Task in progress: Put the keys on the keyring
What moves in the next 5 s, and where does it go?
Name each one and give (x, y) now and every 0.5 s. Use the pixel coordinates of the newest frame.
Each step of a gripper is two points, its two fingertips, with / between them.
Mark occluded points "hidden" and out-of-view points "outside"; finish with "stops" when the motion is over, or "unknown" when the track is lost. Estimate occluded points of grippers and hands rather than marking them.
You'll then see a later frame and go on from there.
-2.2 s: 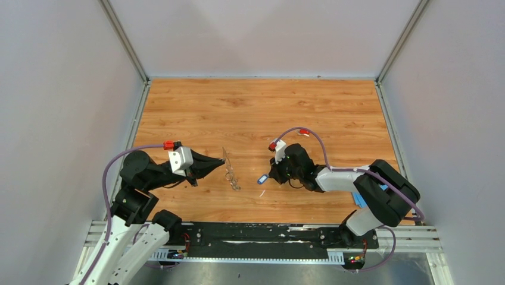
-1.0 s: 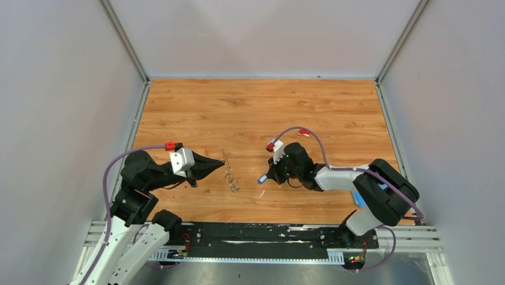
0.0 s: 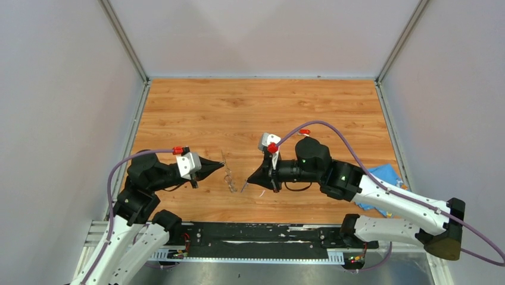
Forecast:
key with blue tag: (245, 187) (234, 173) (230, 175) (228, 172) (226, 170) (226, 169) (227, 170) (228, 171) (230, 175) stops
robot's right gripper: (247, 180)/(247, 180) (232, 169)/(232, 169) (226, 170)/(226, 170) (222, 167)/(222, 167) (221, 163)/(221, 163) (223, 163)/(223, 163) (226, 163)/(226, 163) (226, 168)/(230, 159) (233, 169)/(233, 154) (228, 173)/(227, 163) (227, 166)/(227, 166)

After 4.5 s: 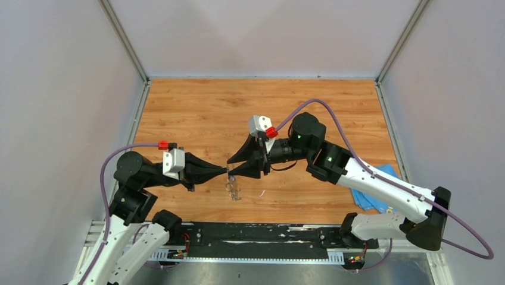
large flat metal keyring: (232, 180) (232, 181) (233, 182) (232, 185) (225, 192) (206, 208) (201, 207) stops
key with blue tag: (231, 178) (232, 174) (237, 173) (235, 177) (214, 188) (175, 207) hidden hidden hidden hidden hidden
robot's left gripper: (227, 169)/(227, 169) (227, 166)/(228, 170) (229, 164)/(229, 171) (229, 168)/(229, 172) (228, 172)/(228, 172) (227, 171)/(227, 171) (216, 157)/(218, 162) (204, 133)/(217, 153) (192, 121)/(212, 137) (190, 131)/(208, 146) (188, 134)/(206, 149)
robot's right gripper: (228, 173)/(227, 164) (228, 165)/(228, 165) (231, 168)/(231, 168) (229, 170)/(229, 170) (227, 172)/(227, 168) (237, 171)/(238, 160) (218, 188)/(221, 178) (208, 198)/(210, 187) (226, 183)/(231, 174) (223, 183)/(228, 173) (217, 204)/(220, 192)

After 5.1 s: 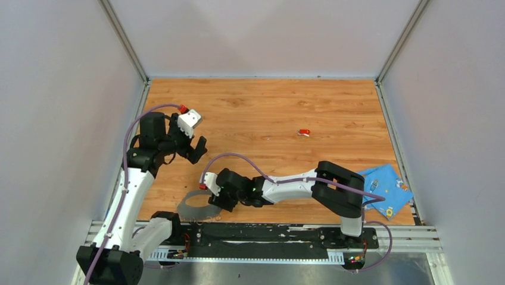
large flat metal keyring: (200, 205) (200, 205) (200, 205) (207, 203) (214, 200) (217, 199) (221, 196) (232, 188) (229, 193) stops
robot's left gripper: (189, 134)/(206, 149) (190, 136)/(205, 153) (192, 138)/(206, 155) (204, 163)/(211, 181) (222, 179)/(221, 192) (223, 183)/(223, 191) (224, 188)/(224, 188) (224, 182)/(224, 182) stops
robot's right gripper: (219, 205)/(222, 192) (223, 204)/(225, 198) (223, 204)/(224, 203) (226, 197)/(226, 197) (226, 192)/(226, 192) (224, 190)/(224, 190) (222, 188)/(222, 188) (231, 183)/(233, 171) (234, 184)/(235, 174) (229, 182)/(229, 175) (225, 182)/(225, 175)

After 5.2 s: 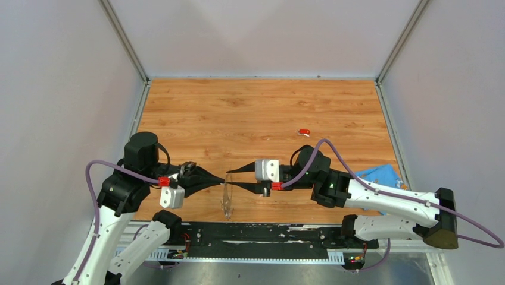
large flat metal keyring: (227, 196) (228, 192) (229, 190) (230, 188) (233, 188) (240, 189) (248, 190) (253, 191) (251, 191) (244, 183) (245, 184)
robot's left gripper: (224, 182)/(224, 182) (224, 182)/(224, 182) (224, 182)/(224, 182) (224, 181)/(224, 181) (224, 169)/(223, 181) (225, 175)/(225, 181) (225, 165)/(223, 189) (224, 166)/(223, 188) (224, 171)/(223, 184) (231, 173)/(228, 189) (231, 175)/(228, 188)
robot's right gripper: (225, 183)/(225, 175) (229, 190)/(228, 181) (227, 185)/(227, 177) (224, 181)/(224, 181) (224, 168)/(224, 168) (247, 176)/(248, 172) (266, 180)/(276, 172) (266, 179)/(272, 175) (269, 176)/(269, 176) (249, 169)/(249, 169) (237, 174)/(237, 174)

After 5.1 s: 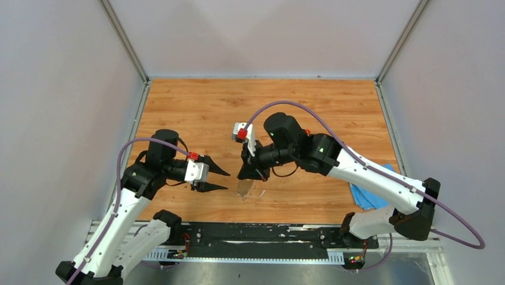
large flat metal keyring: (245, 186) (241, 188) (236, 190) (239, 193) (237, 197) (233, 197) (233, 189) (232, 187) (232, 187) (234, 187) (240, 189)
robot's left gripper: (230, 176)/(228, 188) (230, 179)/(228, 187) (230, 181)/(229, 186) (230, 184)/(230, 184) (230, 184)/(230, 184) (231, 183)/(231, 183) (231, 179)/(231, 179) stops
robot's right gripper: (238, 178)/(238, 178) (235, 181)/(235, 181) (229, 183)/(229, 183) (229, 184)/(229, 184) (228, 184)/(228, 184) (233, 183)/(235, 171) (232, 180)/(235, 168) (230, 179)/(231, 169) (231, 176)/(231, 173) (232, 168)/(232, 168) (239, 175)/(239, 175)

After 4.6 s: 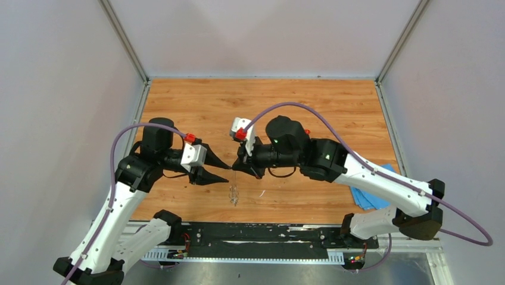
robot's right gripper: (232, 167)/(232, 167) (240, 176)/(240, 176) (236, 181)/(236, 181) (230, 179)/(230, 179) (229, 180)/(229, 180) (229, 178)/(229, 177) (243, 178)/(246, 165) (233, 175)/(235, 165) (231, 173)/(231, 173) stops

